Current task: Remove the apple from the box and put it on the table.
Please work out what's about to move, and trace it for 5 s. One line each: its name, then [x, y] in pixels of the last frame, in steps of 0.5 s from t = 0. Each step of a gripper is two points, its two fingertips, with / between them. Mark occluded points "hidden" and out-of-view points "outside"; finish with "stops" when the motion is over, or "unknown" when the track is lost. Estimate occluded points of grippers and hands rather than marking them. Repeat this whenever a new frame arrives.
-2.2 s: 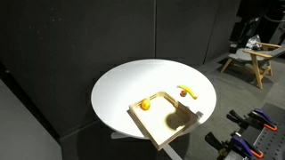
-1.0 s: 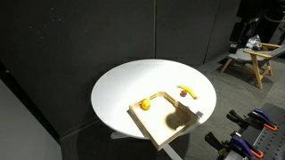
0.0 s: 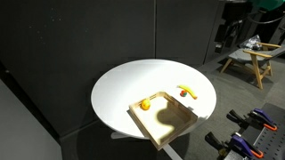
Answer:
gripper: [228, 48]/[219, 54] [215, 52]/[206, 58] [201, 57]/[192, 62] [196, 58]/[187, 64] [196, 58]/[187, 64] [192, 59]/[183, 65] [183, 63]/[174, 70] [176, 71]/[167, 78] [169, 75]/[160, 82] [167, 77]/[159, 84] [167, 77]/[159, 84]

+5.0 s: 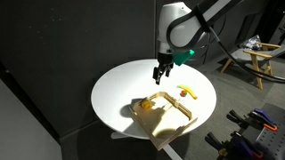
gripper: [167, 77]/[159, 84] [166, 78]/[156, 85] [163, 83]/[152, 89] [161, 86]/[150, 93] [160, 89]/[149, 95] [160, 91]/[149, 97] [159, 93]/[148, 99] [157, 94]/[147, 101] [157, 95]/[147, 102] [156, 96]/[146, 103] [155, 97]/[145, 104]

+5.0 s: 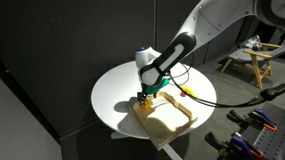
yellow apple: [146, 104] [146, 104] [146, 104] [147, 104] [147, 103] [146, 101] [147, 94] [151, 86] [160, 86] [166, 83] [174, 78]
gripper: [155, 97]/[145, 104] [155, 98]/[144, 104] [154, 98]/[143, 105] [153, 98]/[143, 104] [151, 100]/[144, 104] [151, 98]/[144, 102] [150, 91]/[144, 95] [156, 82]/[149, 86] [166, 76]/[160, 79] [172, 74]/[166, 77] [172, 76]/[165, 79]

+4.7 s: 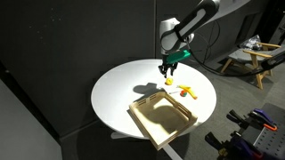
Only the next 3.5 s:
yellow apple: [169, 81] [178, 76] [186, 70] [192, 69] hidden hidden hidden hidden
gripper: [172, 75]/[166, 77] [172, 75]/[162, 79] [173, 71]/[162, 76] [174, 69]/[164, 73] [177, 65]/[166, 70] [179, 63]/[168, 67] stops

